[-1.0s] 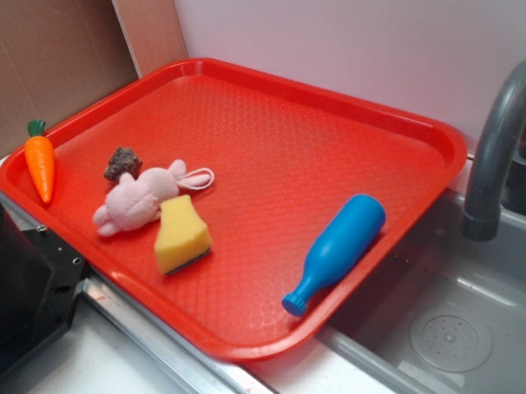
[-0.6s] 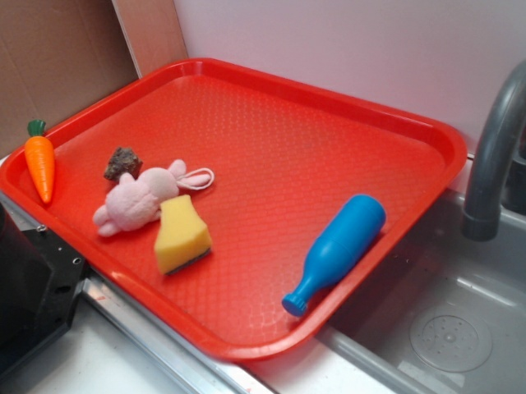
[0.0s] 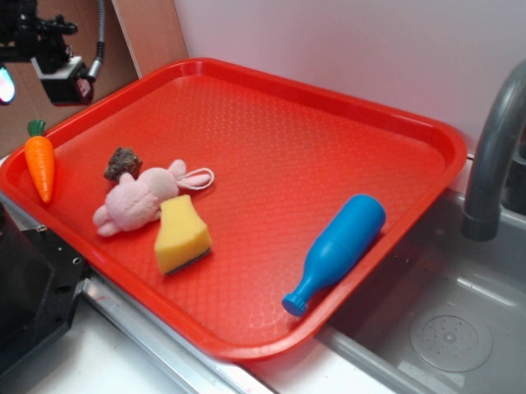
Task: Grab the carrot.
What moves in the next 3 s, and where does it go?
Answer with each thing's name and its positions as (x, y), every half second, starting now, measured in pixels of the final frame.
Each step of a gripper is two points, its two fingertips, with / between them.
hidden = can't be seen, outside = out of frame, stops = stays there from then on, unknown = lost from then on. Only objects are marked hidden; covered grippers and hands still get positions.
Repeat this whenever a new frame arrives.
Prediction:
orange toy carrot: (40, 160) (40, 160) (40, 160) (43, 159) (57, 143) (73, 115) (82, 98)
robot's right gripper: (9, 95)/(73, 96) (2, 128)/(65, 126) (2, 135)/(65, 131) (15, 160)/(75, 152) (43, 163)/(93, 159) (64, 166)/(96, 171) (90, 58)/(120, 67)

